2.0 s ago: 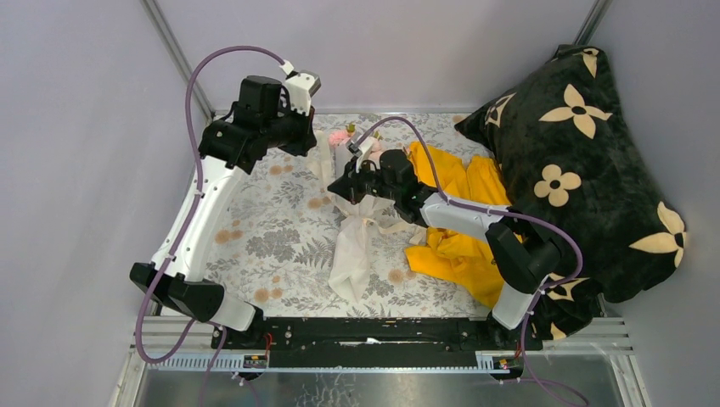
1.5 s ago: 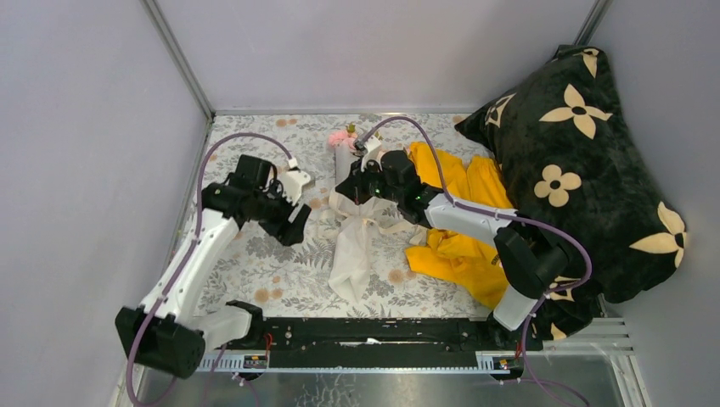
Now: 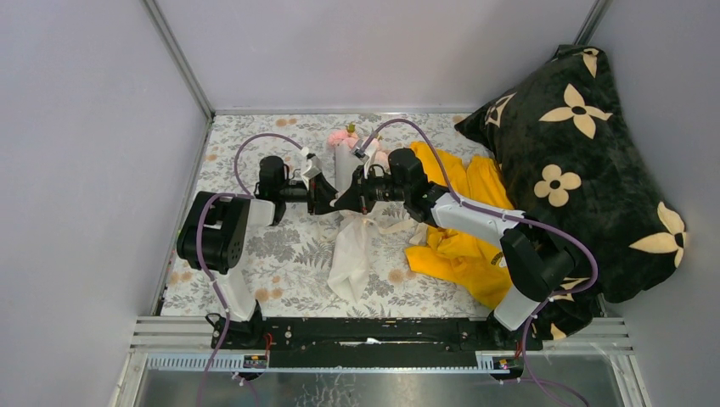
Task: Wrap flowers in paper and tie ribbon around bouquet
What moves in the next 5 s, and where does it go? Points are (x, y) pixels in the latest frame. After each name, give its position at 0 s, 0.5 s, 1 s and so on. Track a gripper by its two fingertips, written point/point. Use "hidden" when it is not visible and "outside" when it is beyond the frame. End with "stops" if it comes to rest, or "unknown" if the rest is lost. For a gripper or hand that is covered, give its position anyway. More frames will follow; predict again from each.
cream ribbon: (367, 220) (367, 221) (371, 228) (374, 232) (365, 228) (353, 228) (352, 228) (352, 228) (367, 221) stops
yellow cloth: (462, 223) (466, 223) (467, 225) (465, 226) (443, 222) (419, 220) (416, 219) (416, 219) (458, 212) (468, 210) (464, 204)
robot's left gripper: (348, 198)/(348, 204) (349, 209)/(349, 209) (360, 229)/(360, 229) (363, 235)/(363, 235) (363, 230)/(363, 230) (359, 233)/(359, 233) stops
robot's right gripper: (335, 203)/(335, 203) (349, 203)/(356, 198) (413, 210)/(429, 209) (422, 228)/(427, 228) (398, 194)/(398, 194) (344, 191)/(344, 191) (361, 219)/(382, 200) (363, 237)/(363, 237) (454, 200)/(454, 200) (427, 183)/(433, 182) (364, 217)/(374, 209)

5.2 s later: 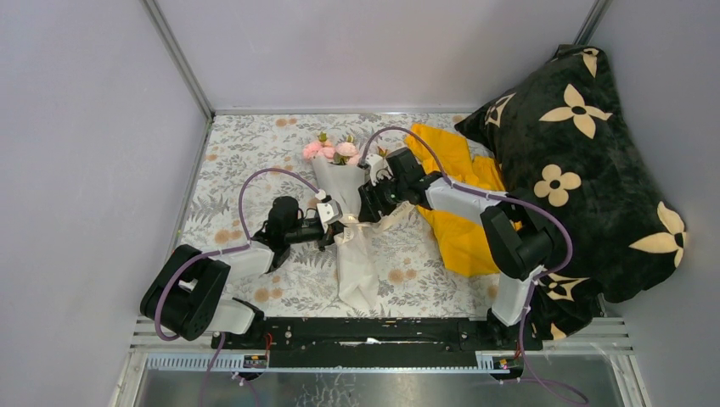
cream ribbon: (367, 221) (363, 221) (362, 221) (359, 219) (357, 220) (355, 223) (353, 227) (351, 228) (341, 232) stops
robot's left gripper: (354, 231)/(354, 231) (354, 231)/(354, 231) (354, 232)/(354, 232) (351, 234)/(351, 234) (350, 233)/(350, 233) (350, 233)/(350, 233) (350, 233)/(350, 233) (342, 207)/(350, 226) (316, 203)/(321, 224) (316, 220)/(316, 220) (333, 228)/(333, 228)
robot's right gripper: (359, 219)/(368, 210) (360, 218)/(360, 218) (365, 203)/(365, 203) (310, 186)/(320, 180) (346, 201)/(361, 190) (339, 231)/(350, 220) (341, 236)/(341, 236) (345, 231)/(345, 231) (346, 224)/(346, 224) (348, 217)/(348, 217) (347, 203)/(347, 203)

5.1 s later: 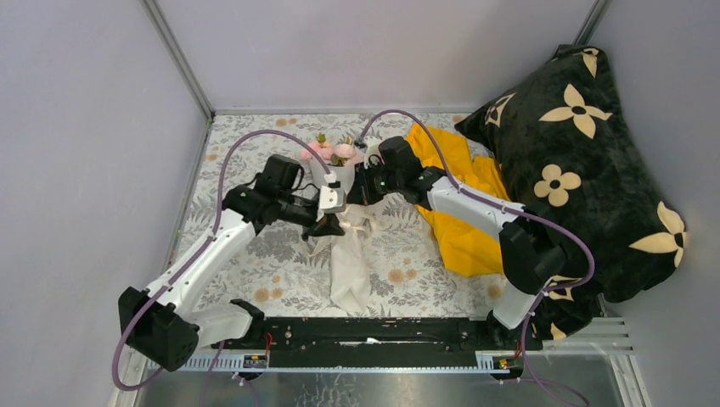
cream ribbon: (343, 230) (353, 234) (358, 238) stops
robot's left gripper: (347, 234)/(347, 234) (394, 261)/(394, 261) (401, 276)/(401, 276) (383, 259)/(376, 284) (348, 209)/(351, 226) (346, 201)/(355, 219) (355, 210)/(355, 210) stops
robot's right gripper: (347, 200)/(347, 200) (346, 196)/(346, 196) (349, 199)/(349, 199) (353, 200)/(353, 200) (352, 200)/(352, 200) (350, 201)/(350, 201) (346, 201)/(347, 201) (370, 177)/(370, 177) (351, 215)/(351, 215) (354, 235)/(354, 235) (348, 225)/(348, 224)

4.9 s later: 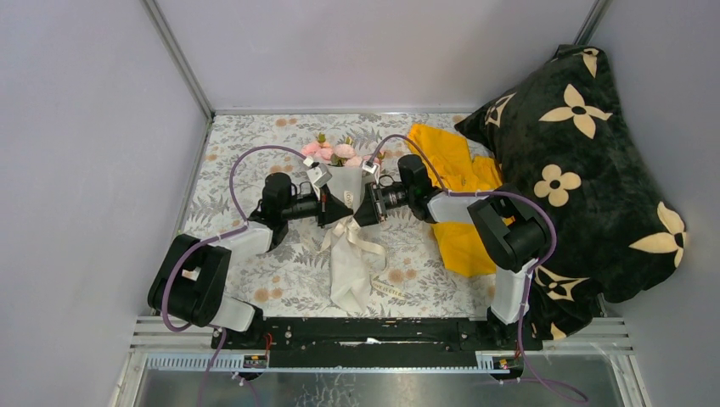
robot's left gripper: (355, 210)/(355, 210) (355, 209)/(355, 209) (355, 209)/(355, 209) (351, 199)/(357, 208) (359, 189)/(368, 199) (370, 199)/(371, 199) (342, 191)/(342, 191) (320, 208)/(320, 208) (318, 216)/(318, 216) (316, 222)/(316, 222) (332, 206)/(332, 212)
robot's right gripper: (348, 226)/(348, 225) (348, 229)/(350, 227) (349, 229)/(349, 229) (353, 230)/(353, 230) (355, 229)/(355, 229) (360, 229)/(360, 229) (360, 222)/(360, 222) (364, 218)/(364, 218) (364, 218)/(364, 218) (364, 214)/(364, 214) (357, 218)/(357, 218)

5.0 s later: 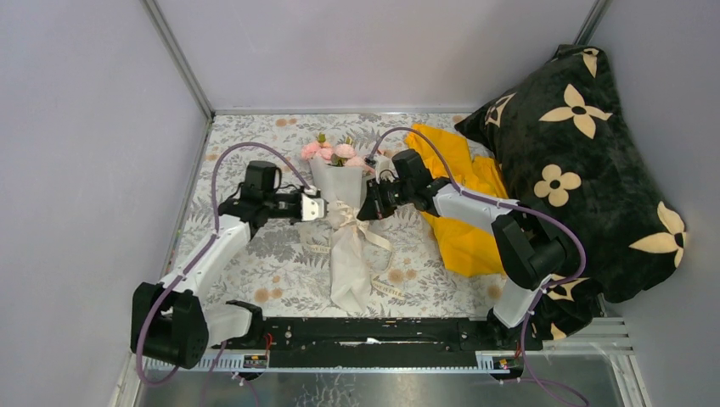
robot's left gripper: (331, 206)/(331, 212) (359, 223)/(355, 233) (360, 213)/(353, 228) (356, 218)/(356, 218) (350, 214)/(350, 214) (347, 222)/(347, 222) (343, 220)/(343, 220) (341, 225)/(341, 225) (339, 227)/(339, 227) (332, 209)/(326, 234) (323, 210)/(326, 229)
robot's right gripper: (357, 218)/(357, 218) (356, 220)/(356, 220) (355, 222)/(355, 222) (355, 223)/(355, 223) (351, 230)/(353, 229) (346, 226)/(348, 224) (344, 228)/(348, 225) (347, 228)/(347, 228) (353, 215)/(353, 215) stops

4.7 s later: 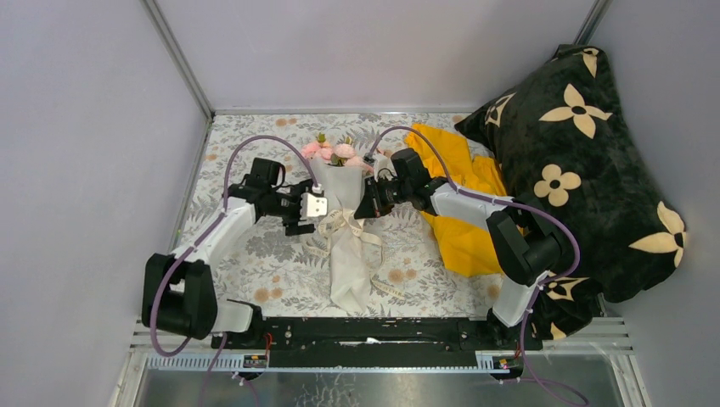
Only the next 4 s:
robot's left gripper: (319, 201)/(318, 229) (327, 212)/(328, 227) (322, 221)/(322, 221) (304, 224)/(304, 224) (290, 226)/(290, 226) (281, 227)/(281, 227) (280, 228)/(280, 228) (277, 209)/(278, 241) (246, 190)/(276, 195)
robot's right gripper: (355, 216)/(355, 216) (356, 216)/(356, 216) (366, 211)/(366, 211) (396, 223)/(396, 223) (412, 236)/(412, 236) (414, 239)/(414, 239) (414, 242)/(414, 242) (410, 215)/(433, 214) (457, 188)/(489, 190)

